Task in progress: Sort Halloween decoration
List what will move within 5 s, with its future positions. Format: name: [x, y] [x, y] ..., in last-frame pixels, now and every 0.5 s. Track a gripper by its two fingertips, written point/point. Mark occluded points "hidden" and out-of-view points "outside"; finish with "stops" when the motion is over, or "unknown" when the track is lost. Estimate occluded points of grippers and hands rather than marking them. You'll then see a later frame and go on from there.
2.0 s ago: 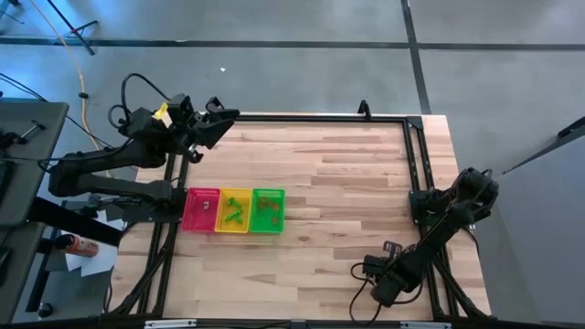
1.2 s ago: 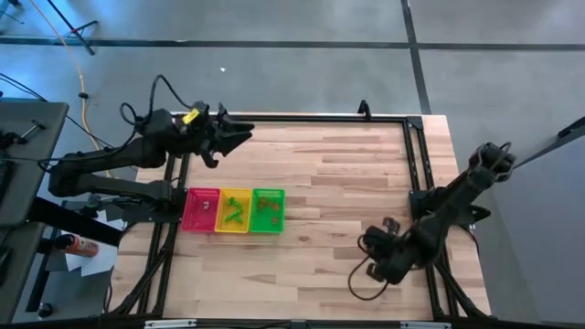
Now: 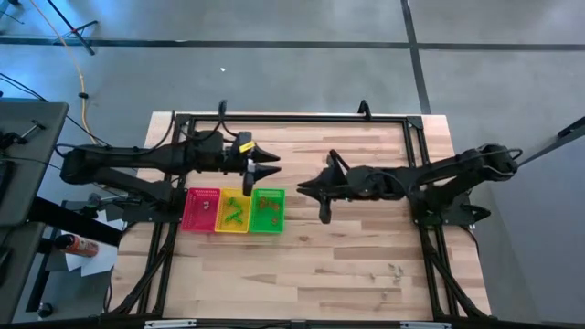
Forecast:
small gray skull: [298, 187] [297, 181] [272, 186] [245, 192] [215, 201] [209, 202] [201, 209] [196, 214] stops
robot's left gripper: [279, 159]/[280, 168] [281, 150]/[283, 158] [249, 126]/[250, 134] [233, 121]/[233, 130] [233, 122]/[233, 130] [233, 122]/[233, 130] [233, 121]/[233, 129] [233, 120]/[233, 128] [233, 120]/[233, 128] [231, 116]/[233, 124] [245, 122]/[247, 130]
robot's right gripper: [297, 188]/[298, 186] [296, 182]/[296, 180] [285, 181]/[286, 179] [241, 193]/[241, 191] [211, 204]/[211, 202] [211, 203]/[211, 202] [210, 208]/[212, 200] [211, 193]/[211, 184] [264, 176]/[263, 167] [307, 192]/[306, 184] [313, 192]/[313, 181]

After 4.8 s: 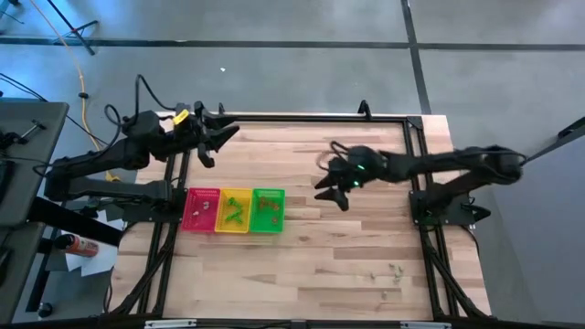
robot's left gripper: [237, 117]/[239, 126] [264, 142]/[265, 151] [275, 162]/[273, 170] [275, 165]/[274, 173] [270, 142]/[275, 147] [225, 127]/[232, 129] [210, 141]/[218, 142] [213, 143]/[220, 141] [214, 144]/[221, 142] stops
robot's right gripper: [314, 197]/[314, 188] [312, 189]/[310, 177] [311, 188]/[310, 175] [311, 189]/[309, 177] [310, 189]/[310, 176] [309, 175]/[311, 164] [310, 169]/[313, 159] stops

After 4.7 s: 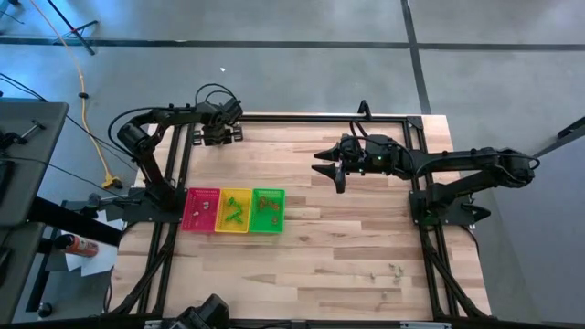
small gray skull: [219, 144] [219, 144] [219, 144] hidden hidden hidden [255, 168] [256, 173] [255, 178] hidden hidden
robot's left gripper: [215, 146]/[222, 146] [218, 147]/[220, 146] [219, 145]/[220, 145] [230, 123]/[232, 123] [266, 106]/[267, 107] [279, 150]/[279, 152] [254, 168]/[253, 170] [258, 172]/[257, 175] [261, 175]/[260, 177] [216, 199]/[216, 200] [200, 206]/[201, 207]
robot's right gripper: [311, 166]/[314, 156] [311, 166]/[314, 156] [311, 166]/[314, 156] [311, 163]/[313, 153] [327, 140]/[329, 130] [333, 153]/[331, 143] [330, 170]/[329, 159] [317, 182]/[317, 169] [316, 178]/[317, 164] [316, 174]/[318, 161] [316, 171]/[319, 159]

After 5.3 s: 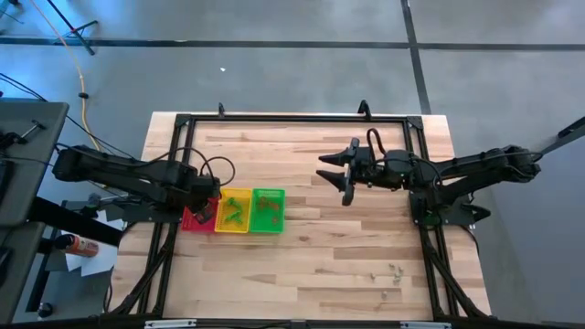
robot's left gripper: [199, 206]/[200, 207] [200, 206]/[203, 210] [215, 197]/[218, 205] [268, 160]/[269, 171] [277, 167]/[277, 178] [277, 167]/[277, 178] [276, 165]/[277, 176] [276, 168]/[277, 178] stops
robot's right gripper: [316, 171]/[319, 159] [317, 165]/[320, 155] [317, 165]/[320, 154] [318, 172]/[318, 160] [317, 175]/[318, 162] [316, 179]/[317, 165] [321, 206]/[321, 197] [361, 267]/[366, 261] [376, 287]/[386, 282] [370, 282]/[380, 277] [370, 279]/[381, 274]

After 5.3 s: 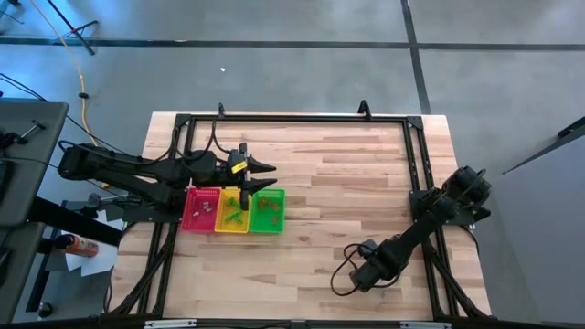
small gray skull: hidden hidden hidden hidden [293, 166] [293, 167] [281, 183] [247, 197] [213, 202] [209, 200] [208, 199]
robot's left gripper: [276, 170]/[277, 180] [274, 169]/[275, 179] [259, 156]/[259, 167] [258, 156]/[258, 166] [263, 159]/[263, 169] [263, 159]/[263, 169] [262, 157]/[262, 167] [248, 141]/[248, 152] [245, 138]/[243, 148] stops
robot's right gripper: [370, 279]/[380, 274] [373, 277]/[373, 276] [349, 235]/[350, 234] [301, 182]/[301, 181] [294, 168]/[294, 166] [294, 168]/[294, 166] [284, 180]/[284, 178] [249, 199]/[249, 198] [210, 202]/[211, 200] [210, 201]/[210, 200] [208, 200]/[209, 196]

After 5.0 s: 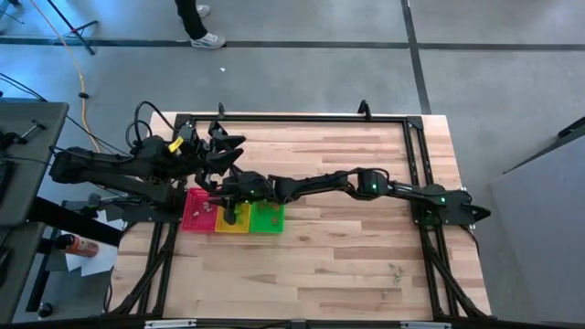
small gray skull: [208, 199] [205, 211] stops
robot's left gripper: [245, 139]/[244, 149] [245, 139]/[243, 149] [245, 139]/[244, 149] [245, 138]/[244, 149] [245, 138]/[243, 149] [244, 138]/[243, 148] [244, 138]/[243, 148] [251, 144]/[250, 155] [267, 162]/[268, 172] [279, 167]/[280, 177] [279, 166]/[280, 177]
robot's right gripper: [208, 200]/[209, 196] [205, 200]/[207, 191] [206, 184]/[207, 177] [213, 185]/[213, 185] [237, 187]/[237, 187] [262, 191]/[262, 191] [290, 181]/[290, 181] [330, 174]/[330, 174] [327, 170]/[327, 170] stops

